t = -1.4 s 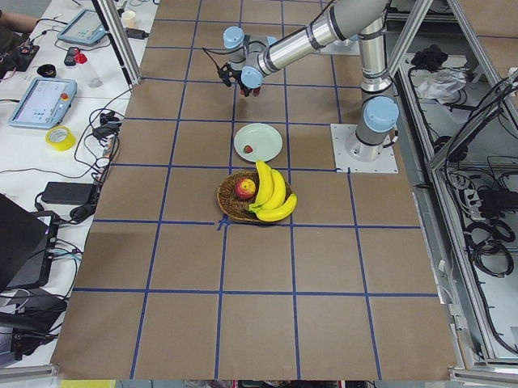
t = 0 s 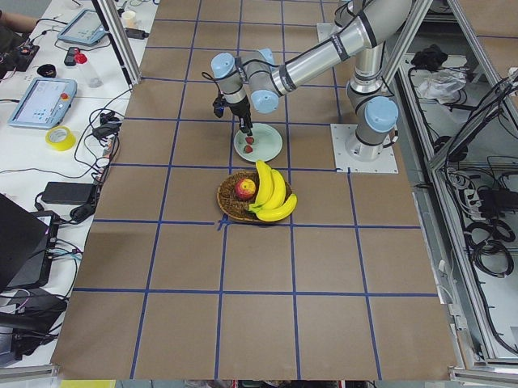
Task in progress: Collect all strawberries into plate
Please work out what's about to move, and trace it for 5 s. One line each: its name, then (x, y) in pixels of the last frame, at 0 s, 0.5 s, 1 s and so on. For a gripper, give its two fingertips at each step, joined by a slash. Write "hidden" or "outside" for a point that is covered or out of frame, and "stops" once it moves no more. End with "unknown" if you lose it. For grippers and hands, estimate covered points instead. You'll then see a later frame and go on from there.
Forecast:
red strawberry: (249, 140) (252, 148) (254, 155) stops
red strawberry: hidden hidden (256, 90) (256, 90) (256, 90) (256, 90) (256, 90) (255, 89) (255, 88) (254, 87) (254, 103)
robot's left gripper: (250, 135)/(251, 129) (249, 129)/(249, 115) (256, 102)/(251, 87) (262, 90)/(252, 77) (262, 89)/(250, 78) (262, 93)/(250, 83) (264, 95)/(252, 87) (264, 94)/(254, 87) (262, 93)/(256, 88) (256, 91)/(253, 87) (246, 99)/(244, 95)

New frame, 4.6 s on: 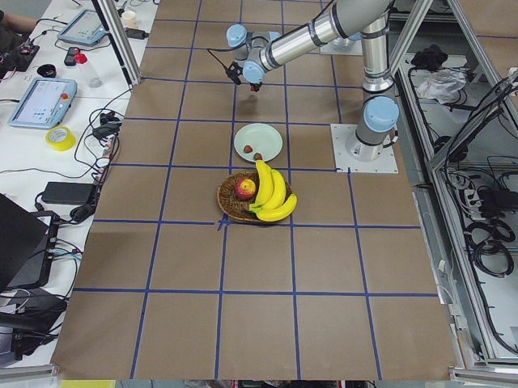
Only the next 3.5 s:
red strawberry: (254, 87) (253, 105) (253, 123) (262, 136) (272, 141) stops
robot's left gripper: (255, 91)/(252, 87) (246, 102)/(245, 97) (249, 127)/(250, 122) (255, 140)/(255, 130) (242, 121)/(242, 105) (231, 88)/(231, 71) (233, 76)/(233, 59) (236, 68)/(238, 52)

